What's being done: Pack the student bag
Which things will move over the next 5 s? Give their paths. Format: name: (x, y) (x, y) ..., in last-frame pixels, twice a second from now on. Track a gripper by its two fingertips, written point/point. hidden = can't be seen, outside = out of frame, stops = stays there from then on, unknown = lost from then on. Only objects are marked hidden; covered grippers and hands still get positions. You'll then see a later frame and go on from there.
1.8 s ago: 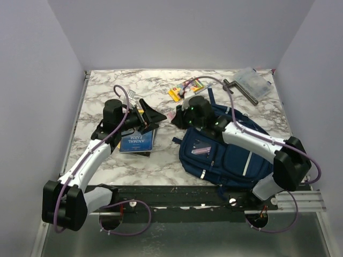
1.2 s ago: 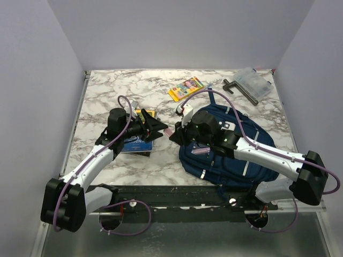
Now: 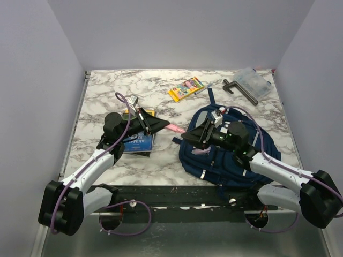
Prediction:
small pink highlighter: (175, 128) (175, 127) (197, 140) (215, 154) (220, 158) (212, 157) (208, 152) (208, 152) (207, 153) (206, 153) (205, 151)
robot's left gripper: (169, 123)/(169, 122) (170, 121)/(170, 121) (169, 128)/(172, 121) (181, 135)/(191, 132) (183, 142)/(190, 140) (185, 144)/(188, 143) (187, 145)/(189, 145) (181, 140)/(187, 138) (184, 143)/(188, 141) stops
robot's right gripper: (182, 135)/(184, 140) (181, 131)/(181, 132) (194, 130)/(194, 130) (227, 162)/(227, 162) (220, 158)/(220, 158) (208, 164)/(209, 164) (207, 156)/(207, 156) (208, 158)/(209, 159) (203, 153)/(205, 154) (208, 152)/(210, 154) (204, 152)/(206, 154)

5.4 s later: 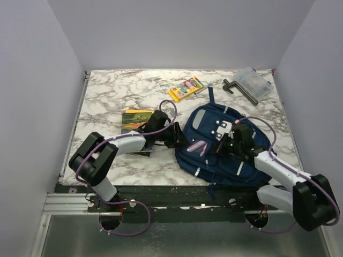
navy blue backpack: (222, 146) (222, 146) (222, 146) (223, 145) (224, 145) (226, 143) (227, 141) (226, 137) (224, 133) (224, 131) (224, 129)
small pink highlighter: (204, 150) (202, 150) (201, 149) (201, 148) (202, 146) (202, 143) (202, 140) (201, 135) (200, 128) (201, 127) (202, 125)
robot's left gripper: (185, 145)/(190, 143) (185, 145)/(190, 143) (182, 146)/(191, 144) (189, 154)/(197, 154) (196, 158)/(202, 157) (194, 160)/(201, 157) (193, 158)/(201, 154) (190, 157)/(200, 154) (193, 157)/(201, 147) (197, 147)/(202, 138) (188, 151)/(192, 143)
robot's right gripper: (209, 151)/(209, 151) (208, 147)/(209, 147) (216, 149)/(220, 151) (207, 167)/(212, 168) (206, 166)/(208, 166) (206, 160)/(206, 160) (214, 144)/(214, 144) (214, 132)/(214, 132) (213, 129)/(213, 129) (213, 127)/(213, 127) (211, 130)/(216, 132)

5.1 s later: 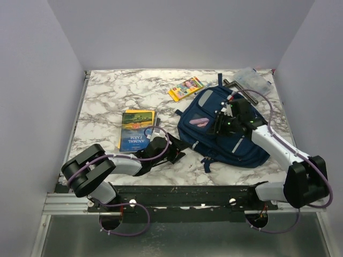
navy blue backpack: (224, 128) (224, 128) (224, 128) (224, 128) (224, 128) (223, 130) (220, 134) (218, 136) (216, 139) (215, 141) (215, 144)
small pink highlighter: (203, 125) (203, 125) (203, 125) (203, 125) (203, 125) (201, 127) (196, 130) (194, 133) (192, 136) (191, 138) (191, 141)
robot's left gripper: (185, 152)/(190, 144) (183, 149)/(188, 142) (180, 146)/(185, 140) (191, 141)/(197, 134) (192, 144)/(198, 137) (191, 144)/(196, 136) (194, 149)/(198, 142) (194, 150)/(198, 142) (191, 150)/(191, 150) (190, 153)/(190, 153) (189, 157)/(189, 157)
robot's right gripper: (207, 133)/(213, 134) (203, 135)/(210, 134) (204, 120)/(215, 120) (207, 134)/(214, 133) (205, 138)/(209, 136) (204, 138)/(204, 138) (201, 141)/(201, 141) (200, 142)/(200, 142) (206, 134)/(206, 134) (208, 131)/(208, 131) (208, 137)/(208, 137)

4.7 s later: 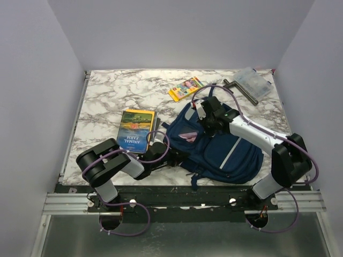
navy blue backpack: (215, 142) (215, 145) (214, 146) (214, 146) (214, 146) (214, 146) (214, 146) (214, 147) (214, 143) (214, 137) (214, 132)
small pink highlighter: (191, 139) (190, 142) (190, 143) hidden hidden hidden hidden (189, 144) (190, 138) (190, 127) (190, 121)
robot's left gripper: (190, 154)/(190, 154) (189, 159)/(190, 158) (183, 164)/(186, 152) (211, 143)/(222, 143) (219, 150)/(231, 158) (214, 155)/(226, 163) (213, 153)/(225, 162) (236, 159)/(247, 174) (236, 159)/(246, 172) (231, 156)/(231, 156) (232, 145)/(232, 145)
robot's right gripper: (208, 132)/(208, 132) (207, 139)/(210, 137) (211, 124)/(228, 124) (248, 133)/(259, 146) (239, 135)/(245, 140) (243, 125)/(250, 129) (248, 131)/(248, 131) (252, 129)/(252, 129) (251, 133)/(251, 133) (256, 138)/(256, 138) (245, 154)/(245, 154)

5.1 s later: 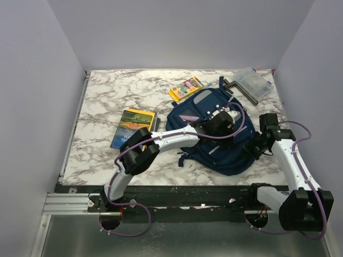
navy blue backpack: (213, 131) (212, 133) (211, 133) (211, 133) (210, 132) (208, 130) (207, 130) stops
robot's left gripper: (233, 146)/(233, 146) (230, 146)/(230, 146) (229, 143)/(229, 143) (229, 144)/(229, 144) (227, 145)/(227, 145) (225, 140)/(225, 140) (224, 140)/(224, 140) (224, 139)/(224, 139) (223, 139)/(223, 139) (223, 139)/(223, 139) (221, 143)/(221, 143)
robot's right gripper: (242, 155)/(242, 155) (245, 132)/(252, 136) (243, 128)/(251, 125) (240, 135)/(247, 132) (244, 137)/(253, 133) (245, 139)/(254, 135) (242, 140)/(250, 137) (240, 137)/(247, 134) (238, 137)/(244, 134) (242, 134)/(242, 134) (237, 141)/(237, 141)

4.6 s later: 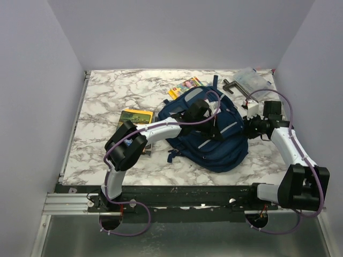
navy blue backpack: (205, 128) (205, 129) (205, 131) (203, 133) (201, 135) (200, 134) (200, 134) (201, 134) stops
robot's left gripper: (223, 139)/(223, 139) (222, 142)/(222, 142) (221, 139)/(221, 139) (217, 142)/(217, 142) (214, 145)/(214, 145) (212, 143)/(212, 143) (212, 142)/(212, 142) (215, 141)/(215, 141) stops
robot's right gripper: (242, 133)/(242, 133) (230, 151)/(230, 151) (235, 144)/(240, 140) (236, 135)/(242, 128) (229, 143)/(235, 134) (228, 144)/(236, 134) (231, 139)/(231, 139) (230, 125)/(230, 125) (239, 117)/(250, 132) (243, 131)/(249, 144) (240, 134)/(244, 142)

